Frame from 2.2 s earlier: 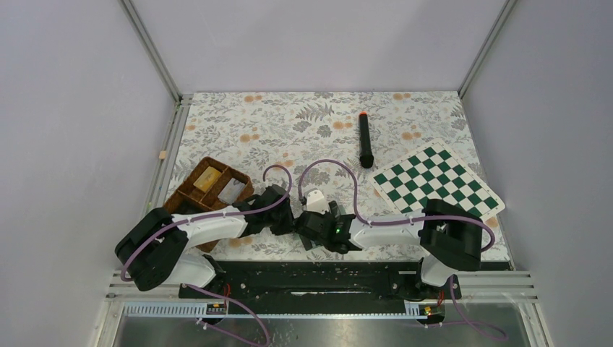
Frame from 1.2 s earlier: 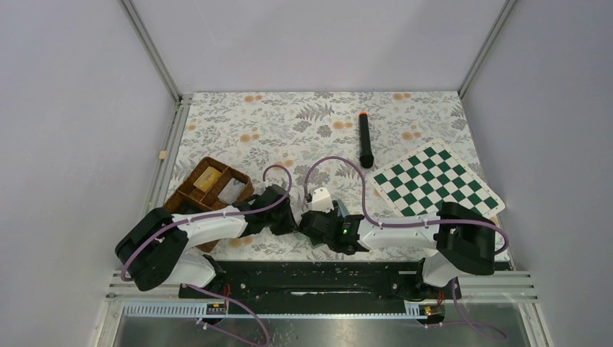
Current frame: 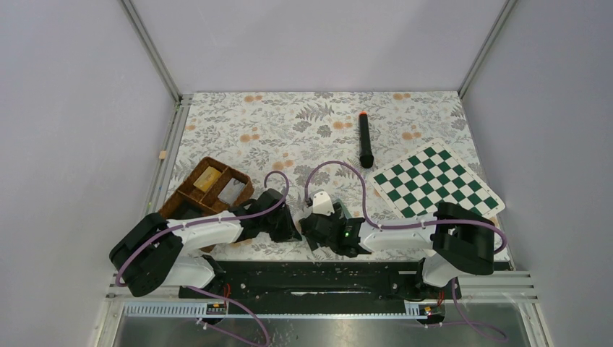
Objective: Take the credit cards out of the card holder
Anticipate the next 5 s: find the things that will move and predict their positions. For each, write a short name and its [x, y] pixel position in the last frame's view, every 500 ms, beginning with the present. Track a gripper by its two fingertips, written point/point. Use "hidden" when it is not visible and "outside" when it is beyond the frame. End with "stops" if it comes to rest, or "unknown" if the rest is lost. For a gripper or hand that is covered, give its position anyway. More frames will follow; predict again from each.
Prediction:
robot's left gripper: [300, 238]/[301, 238] [300, 238]/[301, 238] [299, 239]/[300, 239] [298, 240]/[299, 240] [298, 240]/[298, 240] [282, 224]/[285, 223] [304, 209]/[310, 208] [311, 219]/[317, 217] [314, 220]/[320, 219] stops
robot's right gripper: [312, 235]/[334, 225] [314, 234]/[331, 226] [317, 229]/[333, 221] [326, 222]/[343, 216] [336, 221]/[350, 216] [334, 216]/[349, 212] [329, 217]/[343, 216] [333, 223]/[340, 222] [329, 221]/[331, 221] stops

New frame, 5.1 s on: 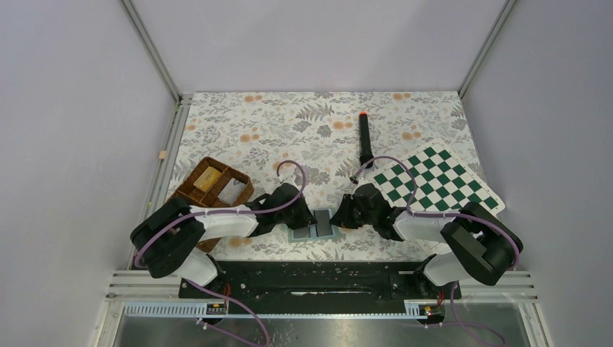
robot's left gripper: [316, 222]/[317, 222] [309, 224]/[309, 224] [306, 225]/[306, 225] [308, 224]/[308, 224] [308, 226]/[308, 226] [305, 229]/[307, 228] [305, 229]/[306, 228] [305, 227]/[309, 225] [310, 227]/[311, 226] [309, 228]/[309, 228] [305, 228]/[305, 228]

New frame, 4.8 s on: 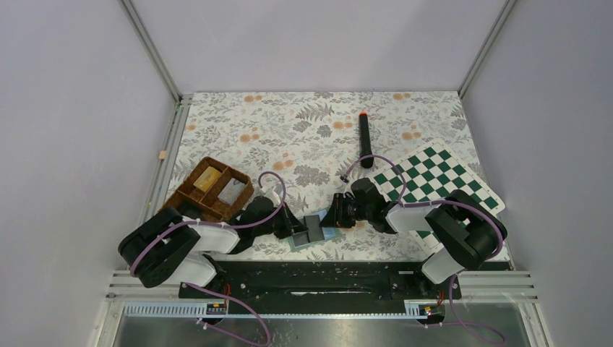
black credit card: [313, 227] [311, 227] [308, 228] [304, 229] stops
robot's left gripper: [307, 228]/[307, 228] [304, 227]/[305, 227] [302, 228]/[302, 228] [296, 228]/[296, 228] [294, 226]/[294, 226] [298, 226]/[298, 226] [295, 226]/[295, 226] [291, 224]/[291, 224] stops

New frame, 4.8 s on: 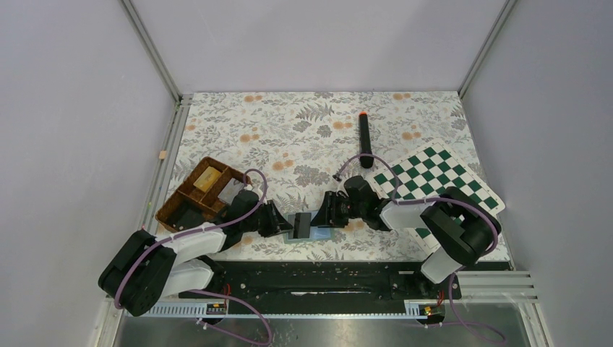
black credit card: [303, 225] [303, 225] [304, 225] [304, 225] [303, 224] [297, 219] [296, 213] [303, 211] [302, 209] stops
robot's left gripper: [290, 228]/[293, 227] [289, 228]/[293, 227] [291, 224]/[296, 222] [296, 221]/[300, 219] [300, 218]/[300, 218] [292, 216]/[292, 216] [292, 208]/[292, 208] [298, 209]/[299, 209] [296, 206]/[296, 206] stops
robot's right gripper: [311, 223]/[318, 225] [311, 225]/[311, 225] [312, 224]/[313, 224] [313, 224]/[313, 224] [317, 224]/[317, 224] [324, 221]/[328, 221] [331, 211]/[338, 211] [314, 210]/[324, 208] [314, 214]/[325, 201] [307, 225]/[313, 204] [304, 216]/[305, 210]

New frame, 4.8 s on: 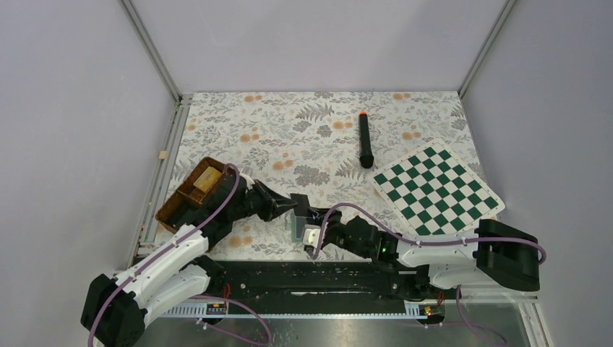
black credit card: [300, 206] [304, 206] [309, 206] [311, 212] [308, 226] [306, 223] [305, 204] [302, 197] [302, 205] [305, 220] [306, 214]
robot's left gripper: [296, 202]/[296, 202] [294, 207]/[295, 204] [282, 199]/[295, 192] [288, 200]/[298, 201] [308, 213]/[311, 215] [308, 202]/[308, 202] [296, 189]/[296, 189] [292, 184]/[292, 184] [291, 181]/[298, 180] [298, 209]/[301, 211] [300, 211]/[300, 211]
robot's right gripper: [306, 217]/[308, 208] [304, 211]/[304, 211] [320, 198]/[320, 198] [320, 210]/[320, 210] [315, 227]/[315, 227] [313, 226]/[321, 215] [310, 209]/[314, 206] [308, 203]/[310, 203] [312, 205]/[312, 205] [317, 226]/[317, 226] [318, 228]/[316, 223]

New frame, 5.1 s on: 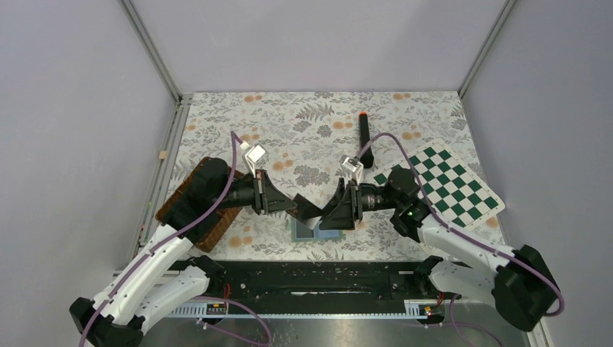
black credit card: [306, 211] [233, 179] [180, 194] hidden hidden hidden hidden hidden hidden hidden hidden
robot's left gripper: [296, 203]/[296, 203] [224, 177]/[224, 177] [171, 197]/[172, 197] [167, 202]/[167, 201] [169, 212]/[169, 212] [172, 203]/[172, 202] [173, 205]/[173, 205] [173, 207]/[173, 207] [173, 206]/[173, 206] [174, 208]/[174, 208] [174, 213]/[176, 206]
robot's right gripper: [319, 226]/[316, 217] [330, 216]/[336, 204] [330, 219]/[340, 210] [331, 217]/[343, 205] [331, 221]/[343, 210] [329, 224]/[340, 215] [329, 226]/[339, 219] [330, 225]/[340, 217] [332, 223]/[342, 214] stops

